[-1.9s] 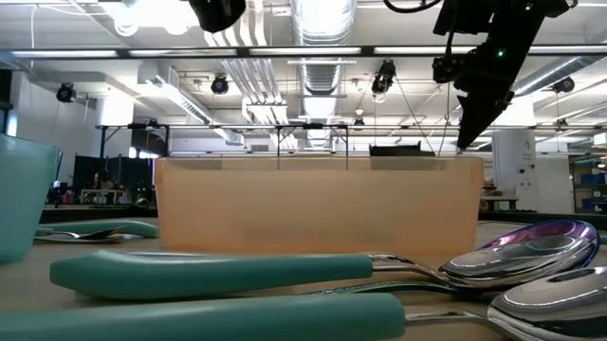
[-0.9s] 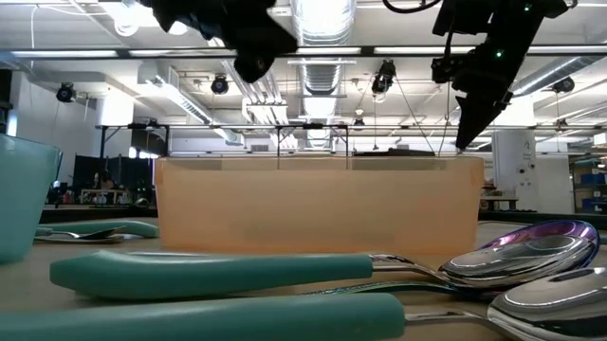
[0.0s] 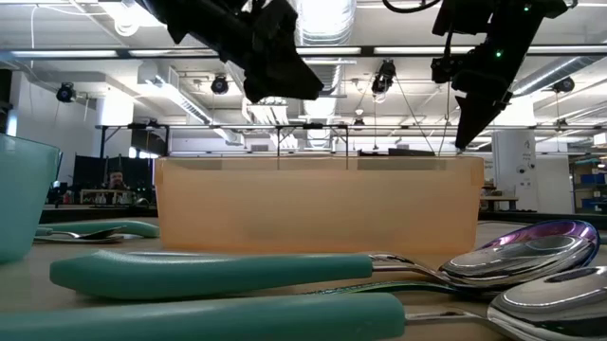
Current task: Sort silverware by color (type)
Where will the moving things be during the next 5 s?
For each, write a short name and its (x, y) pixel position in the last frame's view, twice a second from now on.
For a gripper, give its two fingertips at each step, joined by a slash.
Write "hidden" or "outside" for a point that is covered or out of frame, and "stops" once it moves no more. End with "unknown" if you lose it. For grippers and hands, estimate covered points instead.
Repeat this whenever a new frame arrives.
translucent orange bin: (320, 207) (320, 207) (320, 207) (318, 207) (313, 207) (307, 207) stops
robot's left gripper: (316, 96)/(320, 89) (302, 111)/(307, 104) (276, 115)/(280, 110) (227, 99)/(233, 97) (223, 99)/(229, 96) (222, 99)/(229, 97) (223, 98)/(230, 96) stops
robot's right gripper: (459, 144)/(461, 144) (424, 130)/(426, 131) (388, 153)/(392, 153) (365, 177)/(367, 178) (354, 213)/(356, 210) (353, 217)/(355, 214) (358, 188)/(357, 188) (375, 211)/(370, 209) (374, 230)/(370, 228) (376, 223)/(374, 222) (398, 158)/(397, 159)

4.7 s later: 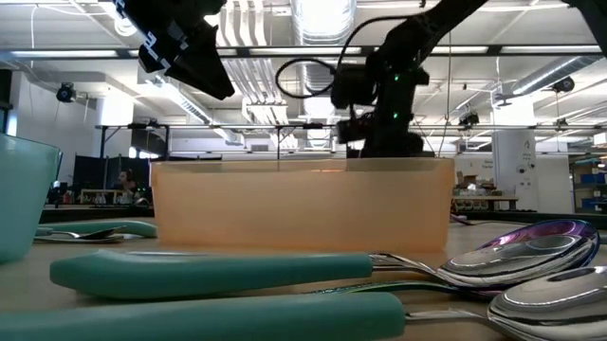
teal-handled spoon: hidden (415, 105) (541, 73) (572, 96) (519, 162) (467, 227) (467, 227) (467, 227) (464, 228) stops
robot's left gripper: (225, 97)/(232, 94) (228, 95)/(234, 92) (250, 71)/(257, 67) (251, 72)/(258, 67) (251, 75)/(256, 66) (247, 70)/(250, 57) (243, 63)/(244, 49) stops
robot's right gripper: (378, 201)/(377, 201) (437, 123)/(436, 126) outside outside outside outside (529, 146)/(518, 146) (487, 193)/(474, 190) (482, 223)/(465, 219) (460, 222)/(448, 218) (463, 230)/(452, 227)

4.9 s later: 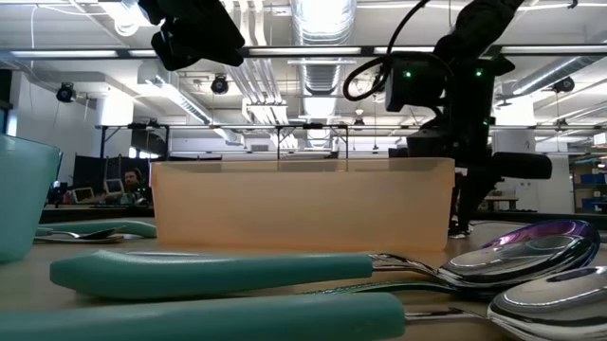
translucent orange bin: (303, 207) (300, 207) (289, 207) stops
teal-handled spoon: (461, 228) (467, 225) (489, 209) (527, 134) (558, 74) hidden hidden hidden hidden hidden hidden
robot's left gripper: (241, 62)/(242, 47) (240, 62)/(242, 47) (240, 61)/(241, 45) (240, 61)/(240, 46) (231, 80)/(231, 67) (230, 76)/(230, 61) (220, 77)/(219, 60) (219, 78)/(221, 60) (217, 79)/(218, 61) (215, 79)/(215, 60) (214, 78)/(214, 59)
robot's right gripper: (460, 228)/(450, 225) (468, 233)/(456, 231) (477, 234)/(475, 233) (509, 186)/(507, 186) outside outside outside outside/(589, 135) (590, 190)/(573, 195) (590, 237)/(571, 236) (582, 234)/(565, 232)

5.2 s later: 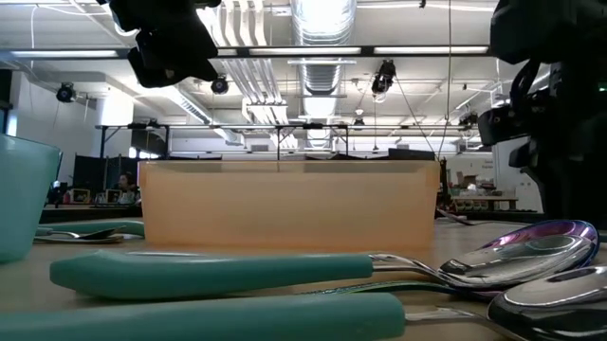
gray-handled spoon: hidden hidden hidden (424, 77) (346, 6) (307, 5) (282, 7) (274, 9) (253, 56) hidden hidden
robot's left gripper: (214, 78)/(214, 59) (214, 77)/(214, 58) (231, 78)/(233, 62) (267, 43)/(271, 29) outside outside outside outside (268, 67)/(268, 64) (278, 134)/(279, 132) (162, 154)/(162, 153)
robot's right gripper: (575, 244)/(559, 239) (578, 259)/(568, 255) (534, 211)/(533, 211) (369, 14)/(369, 14) outside outside outside outside (358, 40)/(357, 46) (387, 69)/(385, 73) (401, 87)/(399, 89)

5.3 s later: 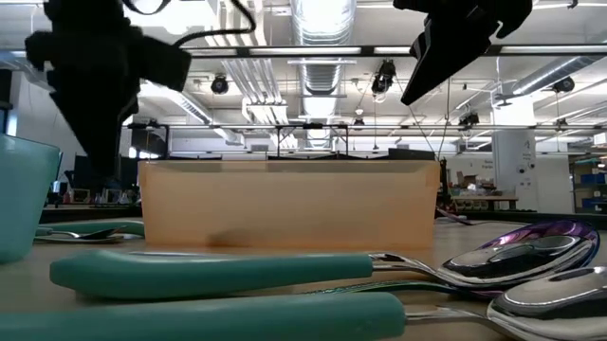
teal-handled spoon: (83, 229) (83, 229) (83, 229) (83, 229) (83, 228) (83, 227) (82, 226) (82, 226) (98, 197) (156, 119) (256, 39)
gray-handled fork: (63, 234) (63, 234) (63, 234) (63, 234) (63, 234) (67, 234) (74, 234) (74, 234) (76, 233) stops
robot's left gripper: (108, 177)/(108, 178) (74, 217)/(73, 218) (94, 207)/(93, 208) (98, 208)/(97, 209) (88, 225)/(83, 233) (73, 249)/(72, 254) (74, 249)/(74, 250) (77, 245)/(77, 247) (106, 220)/(107, 221) (186, 110)/(188, 109) (284, 28)/(286, 25)
robot's right gripper: (408, 101)/(406, 102) (412, 111)/(409, 112) (411, 115)/(409, 116) (411, 115)/(409, 116) (411, 115)/(409, 116) (411, 115)/(409, 116) (415, 116)/(413, 117) (421, 116)/(419, 117) (423, 117)/(421, 118) (376, 83)/(375, 86) (330, 33)/(331, 41)

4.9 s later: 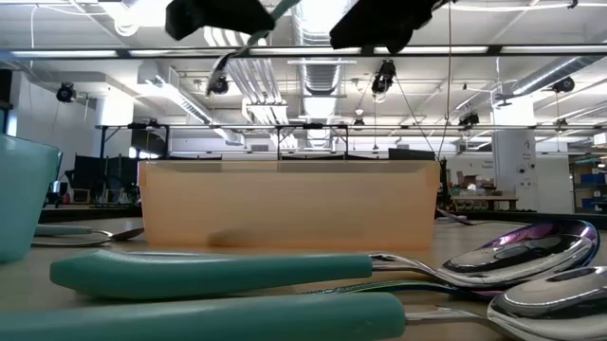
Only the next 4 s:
teal-handled spoon: (254, 40) (263, 33) (273, 27) (282, 21) (297, 23) (348, 37) (580, 6) (601, 6) hidden
robot's left gripper: (269, 33)/(271, 30) (308, 1)/outside (287, 6)/(291, 4) outside outside outside (267, 16)/(282, 7) (263, 34)/(276, 26) (259, 36)/(273, 30)
robot's right gripper: (334, 40)/(334, 46) (320, 18)/(325, 30) outside outside outside outside outside outside outside

